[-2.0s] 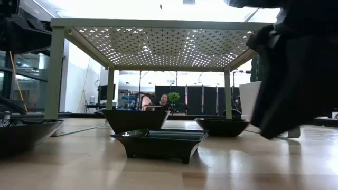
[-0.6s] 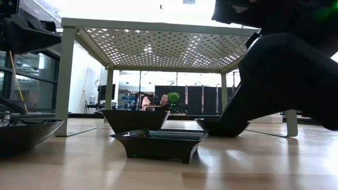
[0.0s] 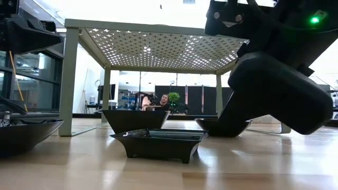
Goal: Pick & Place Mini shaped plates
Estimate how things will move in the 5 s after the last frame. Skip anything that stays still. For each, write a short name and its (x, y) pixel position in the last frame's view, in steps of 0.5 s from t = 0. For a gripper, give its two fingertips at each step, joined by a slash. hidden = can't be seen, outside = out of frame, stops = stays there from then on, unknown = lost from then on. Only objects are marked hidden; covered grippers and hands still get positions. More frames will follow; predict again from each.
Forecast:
black oval mini dish: (222, 127) (222, 127) (223, 128) hidden hidden hidden hidden hidden (203, 1) (228, 9) (220, 18)
robot's left gripper: (58, 28)/(58, 28) (58, 28)/(58, 28) (58, 27)/(57, 28) (57, 27)/(57, 27) (57, 27)/(57, 27) (57, 27)/(57, 27) (57, 30)/(57, 30) (56, 30)/(56, 30) (53, 34)/(53, 34) stops
robot's right gripper: (219, 120)/(221, 112) (217, 127)/(220, 120) (221, 128)/(221, 127) (227, 127)/(227, 126) (240, 38)/(240, 38) outside outside outside outside (236, 0)/(236, 0) (226, 17)/(226, 17)

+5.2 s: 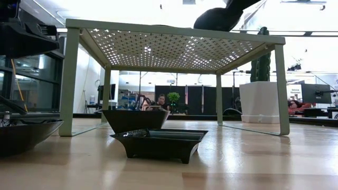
black oval mini dish: (217, 21) (217, 22) (218, 30) (220, 39) (218, 43) stops
robot's right gripper: (225, 18)/(225, 18) (228, 19)/(228, 19) (227, 25)/(227, 25) (227, 27)/(223, 27) (224, 23)/(219, 22) (226, 8)/(222, 11) outside outside (281, 88)/(234, 79) (232, 140)/(197, 119) (225, 154)/(191, 131)

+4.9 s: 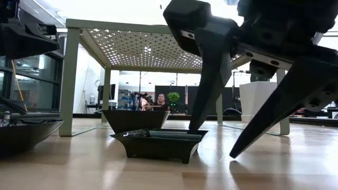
black footed square dish: (160, 145) (160, 143) (160, 142) (161, 140) (170, 122) (144, 24) hidden hidden (131, 1) hidden hidden
robot's left gripper: (55, 35)/(55, 35) (55, 37)/(55, 37) (55, 37)/(54, 37) (55, 37)/(55, 37) (63, 31)/(63, 31) (68, 18)/(68, 18) outside outside outside outside outside
robot's right gripper: (228, 152)/(194, 129) (214, 147)/(192, 132) (204, 140)/(200, 137) (198, 133)/(198, 133) (214, 110)/(214, 110) (188, 35)/(188, 35) outside outside outside outside outside

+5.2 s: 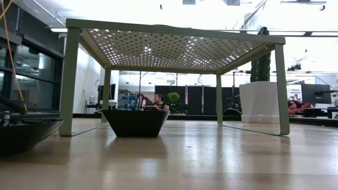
black footed square dish: hidden hidden hidden hidden hidden hidden hidden hidden hidden (127, 18) (122, 30)
robot's left gripper: outside outside outside outside outside outside outside outside outside (123, 1)/(123, 1) (115, 11)/(115, 11)

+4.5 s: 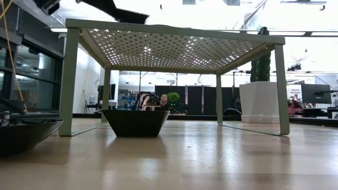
black footed square dish: (127, 18) (122, 30) (124, 30) (120, 34) (120, 37) (122, 38) (126, 39) stops
robot's left gripper: (123, 1)/(123, 1) (115, 11)/(115, 11) (116, 10)/(116, 10) (120, 19)/(120, 19) (119, 22)/(119, 22) (122, 18)/(115, 24) (125, 16)/(117, 23) (126, 15)/(118, 22) (125, 16)/(117, 22) (122, 19)/(113, 25) (124, 15)/(116, 21)

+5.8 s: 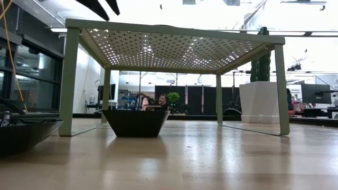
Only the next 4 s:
black footed square dish: (128, 40) (129, 40) (129, 41) (129, 41) (131, 44) (132, 46) stops
robot's left gripper: (122, 2)/(113, 7) outside outside outside (62, 21)/(61, 22) (62, 20)/(61, 21) (61, 20)/(60, 22) (60, 22)/(59, 24) (60, 25)/(59, 26)
robot's right gripper: outside outside (159, 24)/(151, 24) (136, 102)/(137, 89) (138, 105)/(141, 92) (142, 115)/(145, 104) (146, 118)/(148, 112) (147, 115)/(147, 115) (152, 111)/(152, 111)

